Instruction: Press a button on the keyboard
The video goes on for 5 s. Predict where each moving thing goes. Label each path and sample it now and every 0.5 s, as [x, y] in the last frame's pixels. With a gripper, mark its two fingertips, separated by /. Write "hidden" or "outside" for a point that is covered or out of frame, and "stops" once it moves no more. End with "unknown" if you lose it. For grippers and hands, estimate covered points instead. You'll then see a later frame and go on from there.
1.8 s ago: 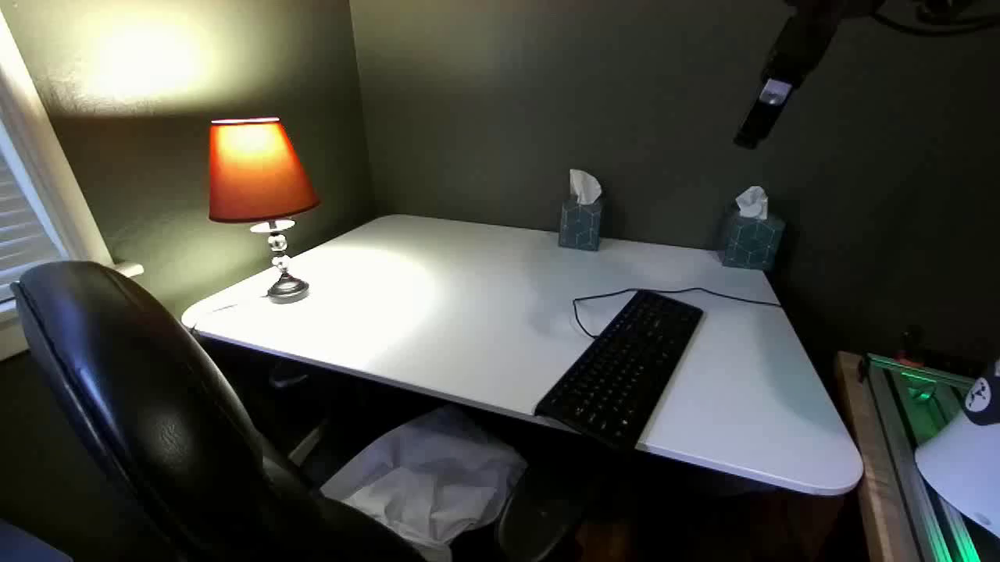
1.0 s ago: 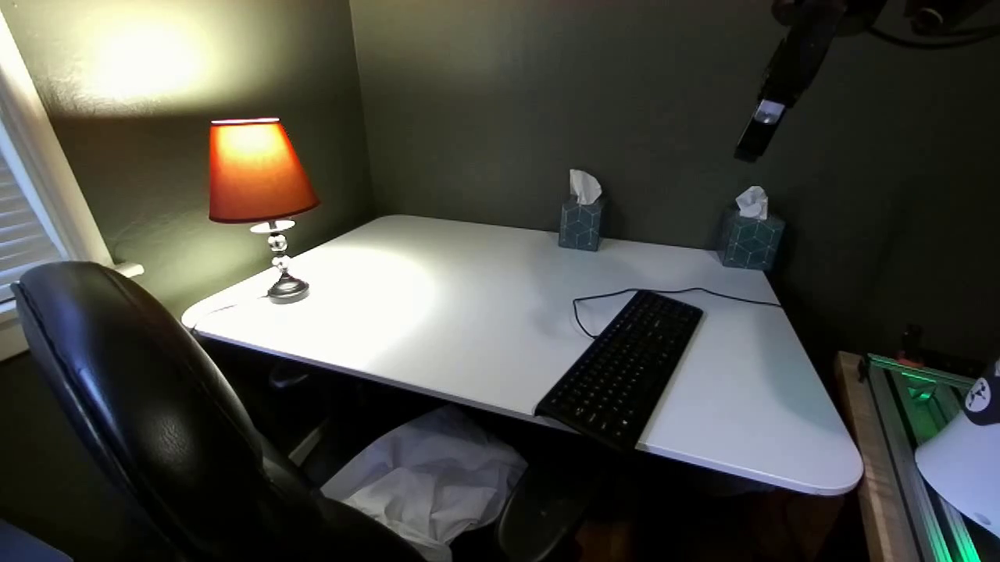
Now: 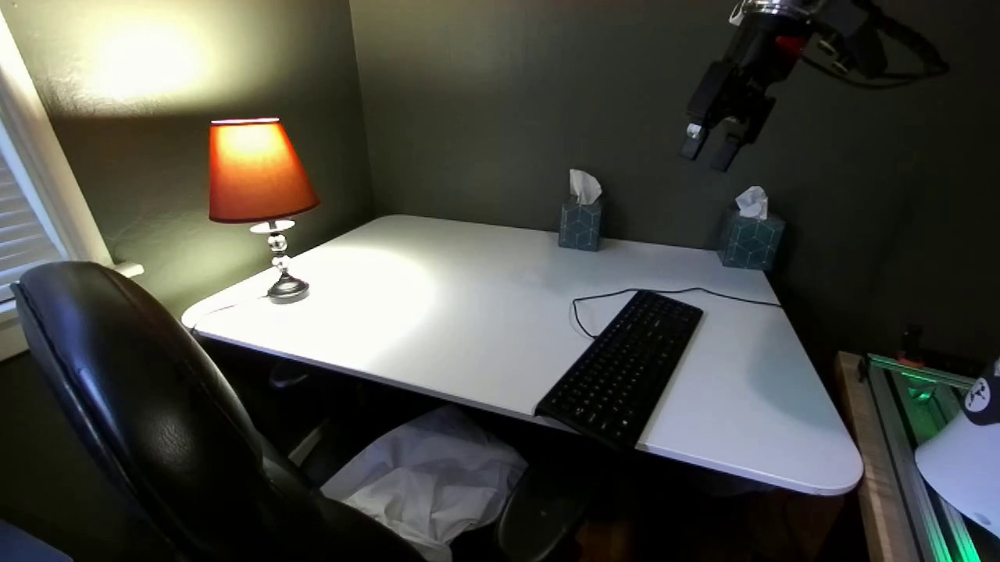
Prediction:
gripper: [715, 172]/[686, 163] [716, 193]/[682, 184] [715, 190]/[681, 182] [705, 193]/[670, 186] [689, 207]/[654, 206] [686, 222]/[652, 225] [686, 234]/[653, 239] [684, 242]/[652, 250] [687, 255]/[654, 264] [682, 270]/[659, 278] [669, 283]/[666, 284]

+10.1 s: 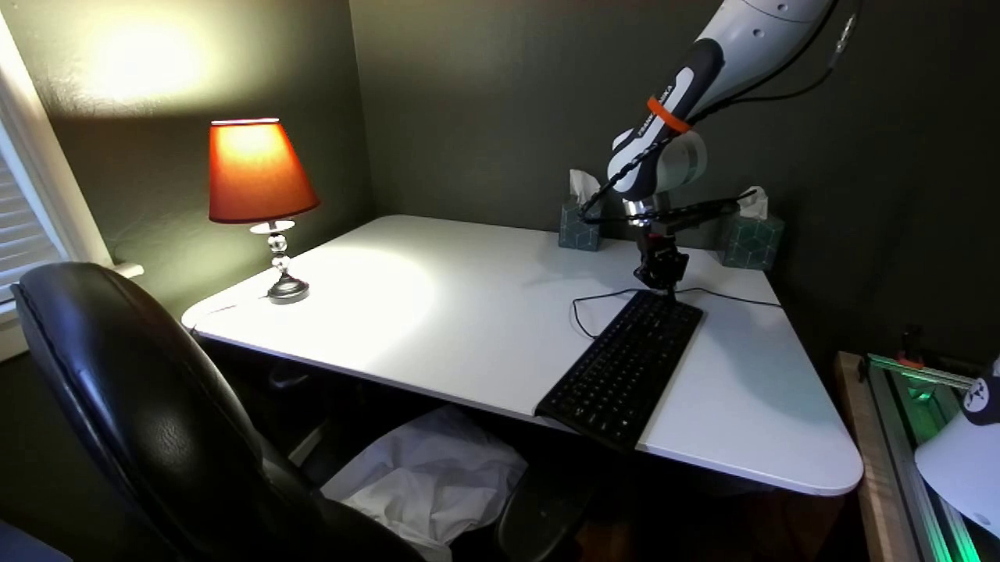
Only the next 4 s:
gripper: [671, 304]/[671, 304] [671, 301]/[671, 302] [672, 291]/[667, 293] [681, 270]/[659, 278] [687, 247]/[655, 256] [688, 231]/[656, 240] [691, 224]/[659, 233] stops

